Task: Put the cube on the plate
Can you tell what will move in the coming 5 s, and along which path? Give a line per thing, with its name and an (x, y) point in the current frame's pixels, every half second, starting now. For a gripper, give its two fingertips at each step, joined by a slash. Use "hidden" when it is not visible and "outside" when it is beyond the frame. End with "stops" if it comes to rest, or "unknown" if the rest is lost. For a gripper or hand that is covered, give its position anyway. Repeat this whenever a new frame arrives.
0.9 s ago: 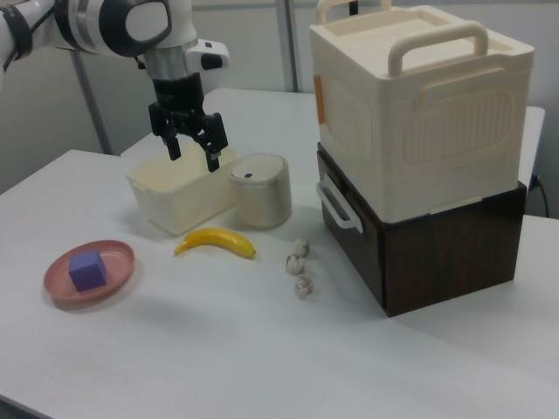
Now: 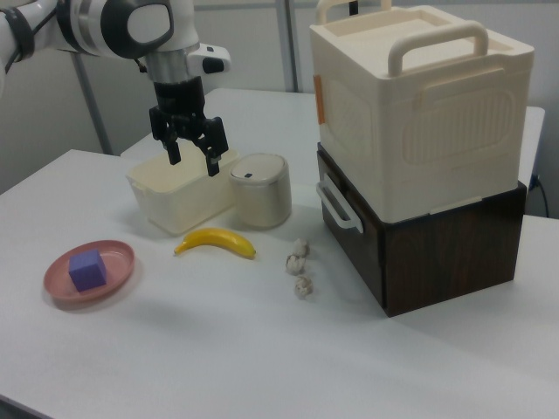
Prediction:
purple cube: (87, 271) (87, 271) (87, 271) (87, 271) (87, 271) (87, 271) (87, 271) (87, 271) (87, 271) (87, 271) (109, 273)
gripper: (214, 174)/(179, 164) (214, 174)/(179, 164) (221, 173)/(185, 163) (222, 174)/(184, 165) (221, 175)/(182, 166) (207, 182)/(167, 176) (162, 188)/(119, 189) (126, 223)/(84, 228) (109, 252)/(68, 261) (99, 261)/(62, 271) (103, 250)/(78, 256)

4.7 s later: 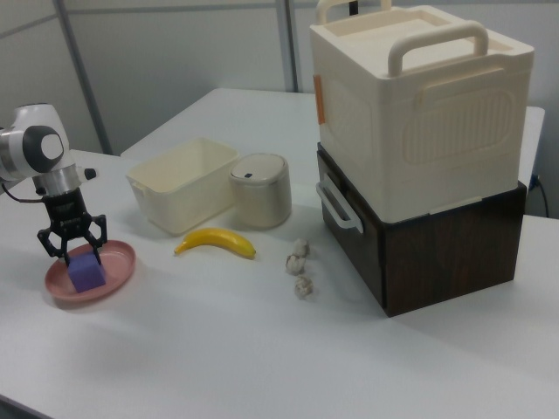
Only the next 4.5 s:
purple cube: (86, 271) (124, 275) (161, 278) (188, 278) (161, 267) (134, 256) (110, 250) (96, 256) (86, 261) (86, 261)
gripper: (99, 264)/(73, 271) (115, 233)/(89, 238) (184, 259)/(159, 261) (205, 276)/(182, 278) (205, 275)/(181, 277) (152, 248)/(130, 250) (116, 242)/(95, 241) (98, 255)/(73, 254) (100, 223)/(64, 221) (184, 190)/(150, 184)

